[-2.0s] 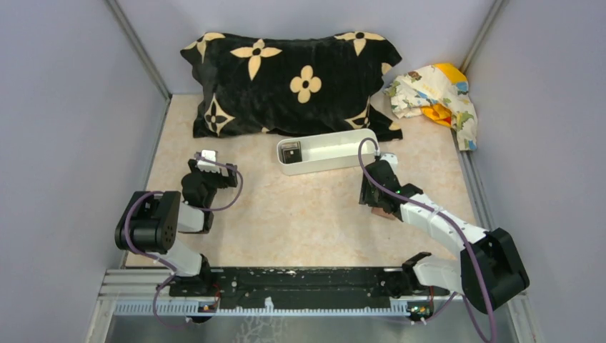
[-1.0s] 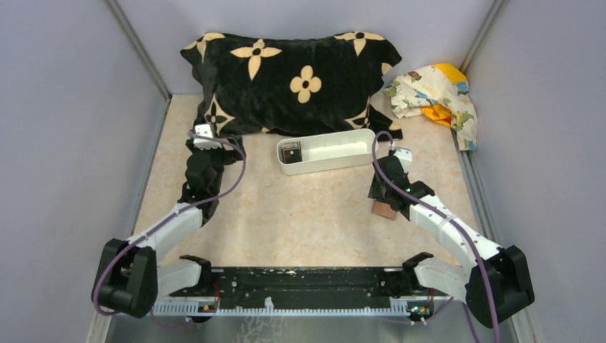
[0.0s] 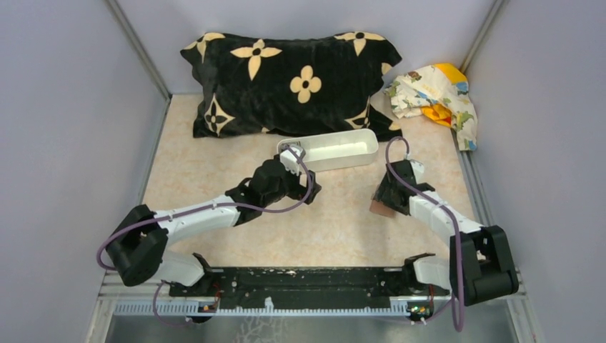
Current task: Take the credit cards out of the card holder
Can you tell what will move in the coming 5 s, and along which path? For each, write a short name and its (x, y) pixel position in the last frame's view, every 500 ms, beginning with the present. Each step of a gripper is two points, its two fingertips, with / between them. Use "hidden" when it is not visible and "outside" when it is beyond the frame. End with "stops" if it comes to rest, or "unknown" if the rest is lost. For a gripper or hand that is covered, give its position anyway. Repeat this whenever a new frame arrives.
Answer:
brown leather card holder: (384, 203) (355, 201) (338, 211) (336, 213) stops
robot's left gripper: (298, 174)/(319, 185) (294, 174)/(316, 185) (294, 180)/(315, 190) (311, 189)/(326, 207) (321, 199)/(329, 221) (329, 206)/(333, 228) (338, 207)/(339, 220) (335, 209)/(336, 224) (335, 208)/(337, 226) (338, 209)/(339, 217) (337, 213)/(337, 213)
robot's right gripper: (380, 199)/(396, 207) (359, 201)/(365, 203) (337, 216)/(352, 216) (348, 205)/(349, 205) (340, 210)/(340, 210) (336, 211)/(336, 211) (336, 211)/(336, 211) (339, 206)/(339, 206) (338, 212)/(338, 212) stops

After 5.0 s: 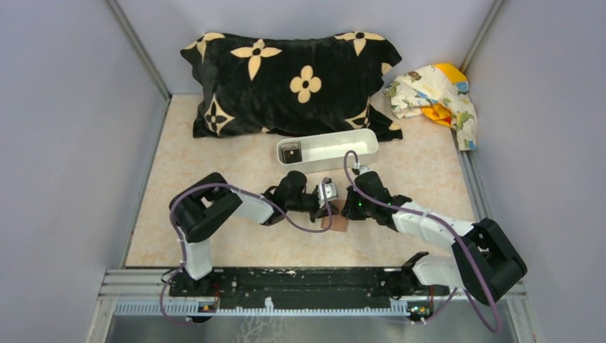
brown leather card holder: (335, 215) (334, 216) (331, 218) (326, 221) (323, 220) stops
robot's left gripper: (337, 213)/(337, 213) (331, 216)/(331, 216) (321, 219)/(321, 219) (310, 215)/(312, 218) (297, 204)/(312, 214) (300, 210)/(300, 210) (296, 214)/(296, 214) (293, 212)/(306, 214) (301, 200)/(305, 202) (311, 208)/(311, 208) (306, 213)/(306, 213)
robot's right gripper: (342, 213)/(342, 213) (341, 213)/(341, 213) (343, 214)/(343, 214) (341, 215)/(347, 214) (327, 210)/(340, 208) (314, 210)/(328, 206) (308, 206)/(323, 202) (320, 205)/(322, 205) (325, 214)/(325, 214) (330, 214)/(330, 214) (331, 215)/(331, 215)

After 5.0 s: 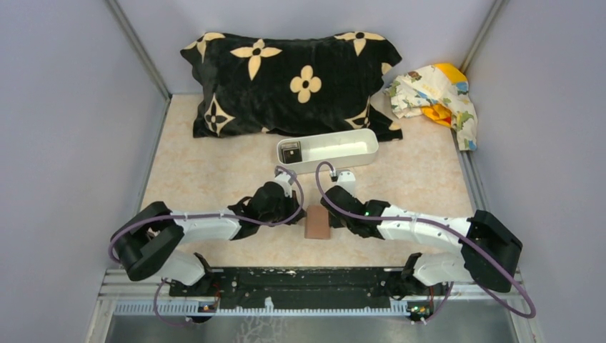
brown leather card holder: (318, 222) (318, 222) (319, 222) (322, 222) (332, 223) (340, 225) (340, 225) (336, 226) stops
robot's left gripper: (306, 213)/(306, 213) (307, 217)/(307, 217) (314, 218)/(314, 218) (328, 218)/(328, 218) (340, 221)/(344, 222) (346, 217)/(358, 222) (348, 218)/(359, 222) (342, 219)/(354, 223) (331, 216)/(343, 220) (317, 229)/(329, 229) (308, 229)/(322, 227)
robot's right gripper: (331, 215)/(331, 215) (331, 215)/(331, 215) (337, 217)/(338, 217) (348, 213)/(348, 213) (353, 214)/(356, 214) (356, 212)/(360, 212) (358, 215)/(358, 215) (357, 228)/(357, 228) (349, 227)/(349, 227) stops

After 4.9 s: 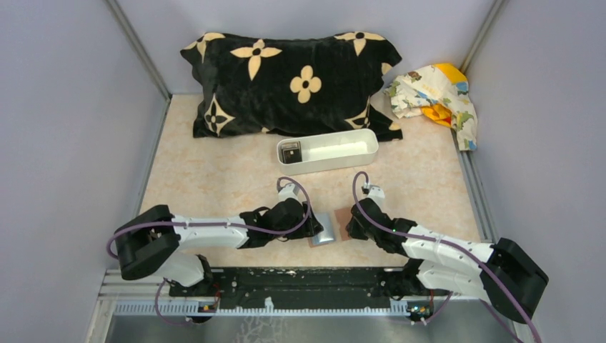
brown leather card holder: (333, 226) (333, 226) (335, 226) (340, 226) (343, 226) (346, 226) (347, 226) (348, 226) stops
robot's left gripper: (308, 229)/(322, 227) (310, 229)/(325, 227) (312, 229)/(327, 228) (320, 226)/(334, 226) (323, 224)/(337, 224) (327, 225)/(340, 225) (328, 228)/(341, 229) (326, 227)/(339, 228) (327, 230)/(340, 231) (331, 230)/(343, 231) (336, 222)/(348, 223)
robot's right gripper: (347, 227)/(347, 227) (347, 227)/(347, 227) (347, 227)/(347, 227) (347, 228)/(347, 228) (346, 228)/(346, 228) (362, 217)/(362, 217) (358, 215)/(359, 215) (352, 229)/(352, 229) stops

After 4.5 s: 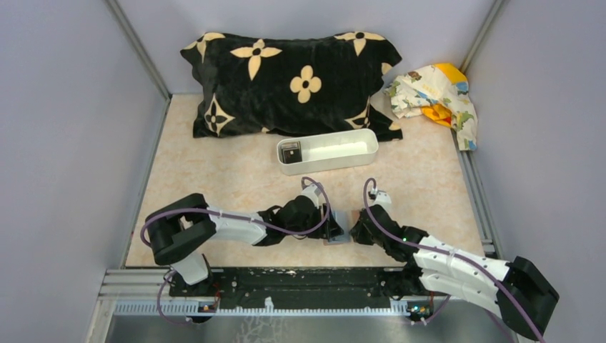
brown leather card holder: (348, 226) (351, 229) (353, 232) (358, 229) stops
robot's left gripper: (331, 231)/(343, 232) (336, 223)/(348, 224) (343, 216)/(354, 217) (359, 222)/(367, 223) (357, 233)/(365, 234) (357, 235)/(365, 235) (364, 234)/(373, 235) (367, 236)/(375, 237) (358, 231)/(367, 233) (348, 218)/(357, 219) (339, 217)/(347, 218)
robot's right gripper: (351, 231)/(351, 231) (352, 231)/(352, 231) (351, 232)/(351, 232) (358, 232)/(358, 232) (366, 227)/(367, 227) (369, 218)/(375, 221) (373, 206)/(386, 212) (372, 208)/(381, 212) (370, 221)/(377, 225) (376, 228)/(377, 229) (379, 230)/(379, 231)

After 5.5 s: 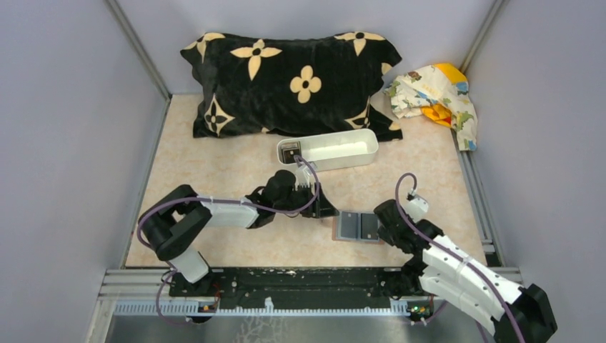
brown leather card holder: (359, 226) (350, 225) (345, 225) (345, 225) (345, 225) (344, 225) (343, 226) stops
robot's left gripper: (330, 211)/(338, 212) (330, 210)/(338, 211) (336, 213)/(342, 215) (342, 222)/(349, 224) (343, 224)/(351, 227) (345, 225)/(353, 228) (345, 227)/(353, 230) (346, 231)/(351, 232) (343, 228)/(347, 228) stops
robot's right gripper: (383, 231)/(383, 231) (374, 230)/(375, 230) (370, 228)/(370, 228) (370, 219)/(370, 219) (366, 221)/(366, 221) (365, 223)/(365, 223) (361, 223)/(362, 223) stops

